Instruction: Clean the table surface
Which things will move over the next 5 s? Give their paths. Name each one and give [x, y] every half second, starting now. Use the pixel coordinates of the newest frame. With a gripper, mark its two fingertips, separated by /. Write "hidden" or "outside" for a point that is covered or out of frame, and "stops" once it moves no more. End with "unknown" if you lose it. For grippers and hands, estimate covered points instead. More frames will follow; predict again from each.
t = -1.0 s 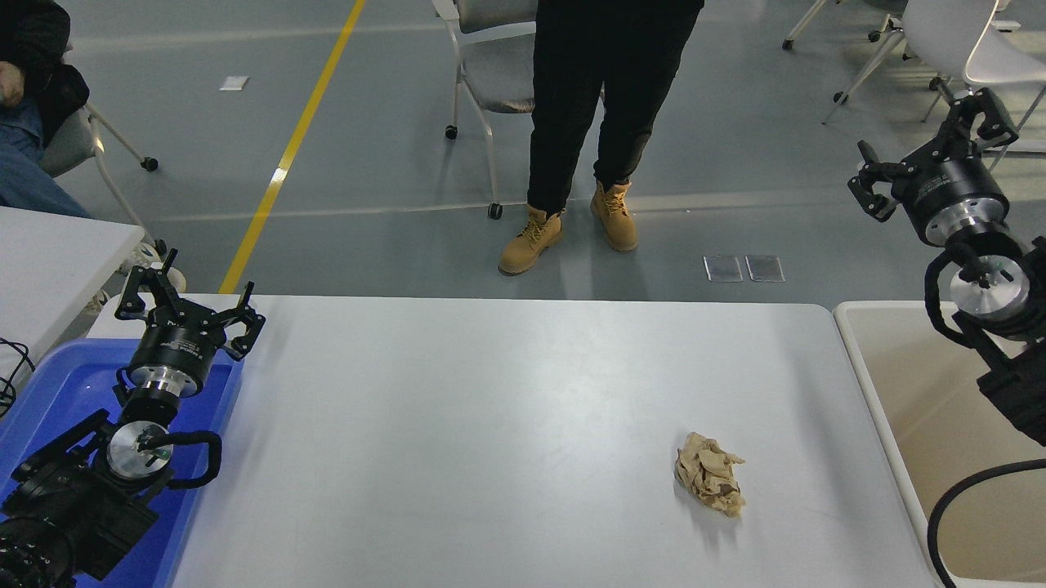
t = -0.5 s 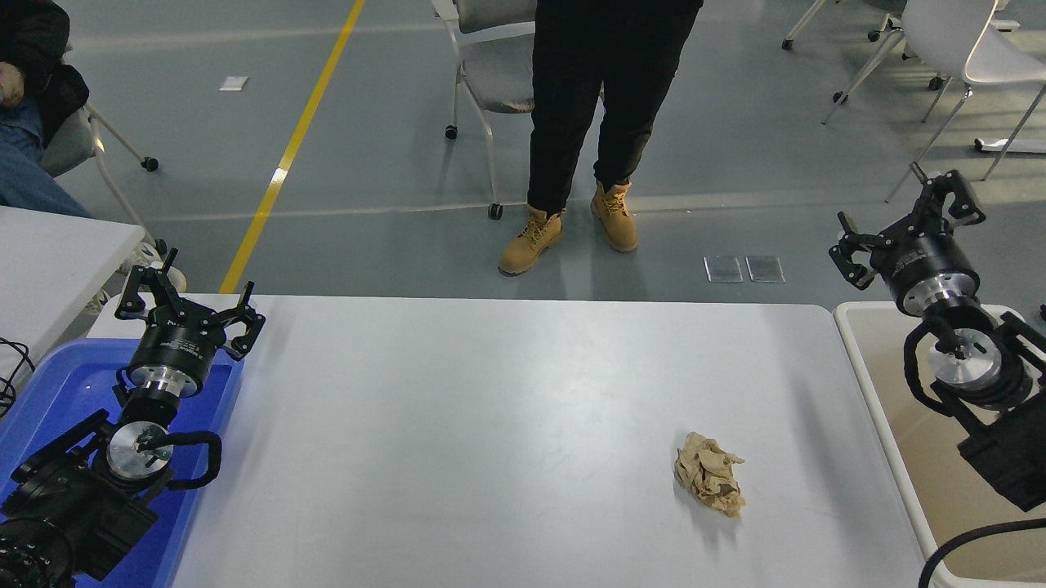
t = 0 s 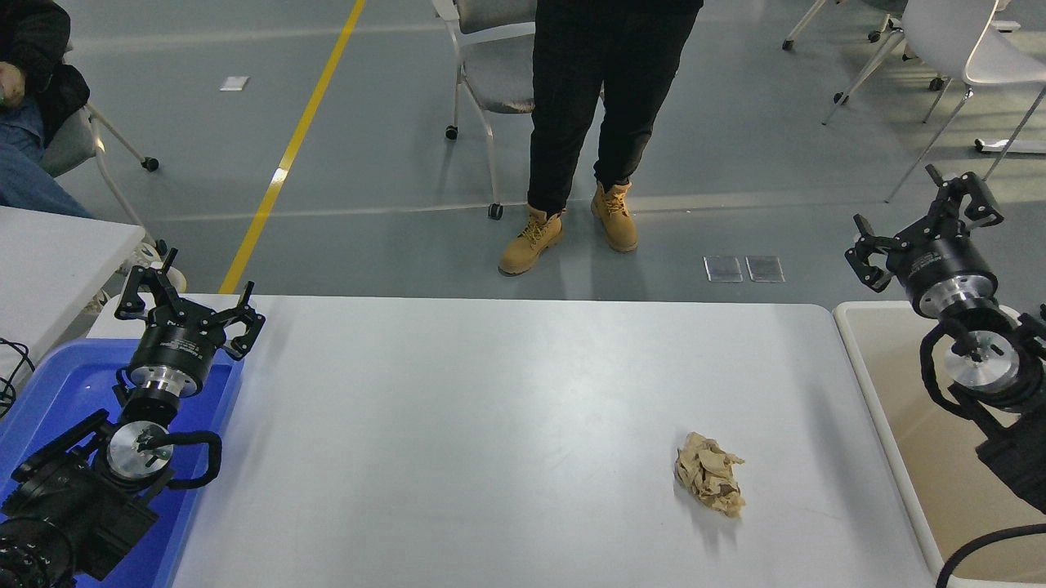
crumpled brown paper: [709, 474] [709, 474] [709, 474] [709, 474] [709, 474] [709, 474] [709, 474] [709, 469] [705, 456] [693, 417] [722, 301]
robot's right gripper: [939, 161]/[869, 207] [933, 150]/[891, 212] [842, 137]/[856, 192] [741, 251]/[792, 262] [684, 392]/[732, 364] [691, 464]/[732, 425] [688, 486]/[729, 448] [691, 503]/[732, 468] [691, 492]/[716, 471] [688, 447]/[688, 447] [685, 305]/[685, 305]

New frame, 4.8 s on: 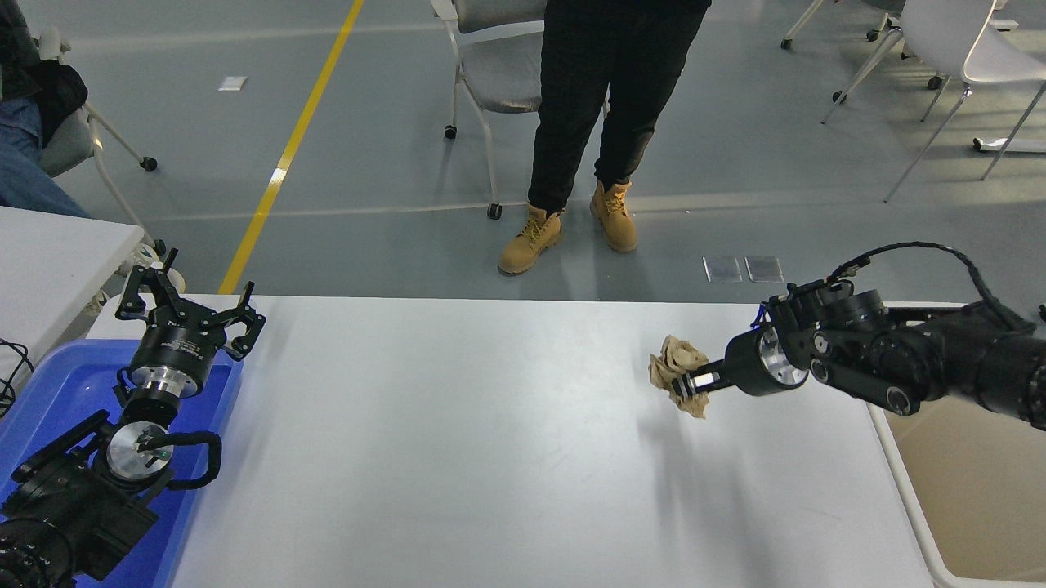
crumpled brown paper: [680, 374] [782, 200] [940, 159] [997, 154] hidden hidden [1041, 350] [1022, 395] [995, 420] [984, 431] hidden
robot's right gripper: [672, 381]/[672, 381] [757, 209]/[757, 209] [924, 155]/[924, 155] [1042, 151]/[1042, 151] outside outside outside [1044, 385]/[1044, 385] [975, 407]/[981, 421] [955, 401]/[983, 457] [980, 389]/[1009, 445]

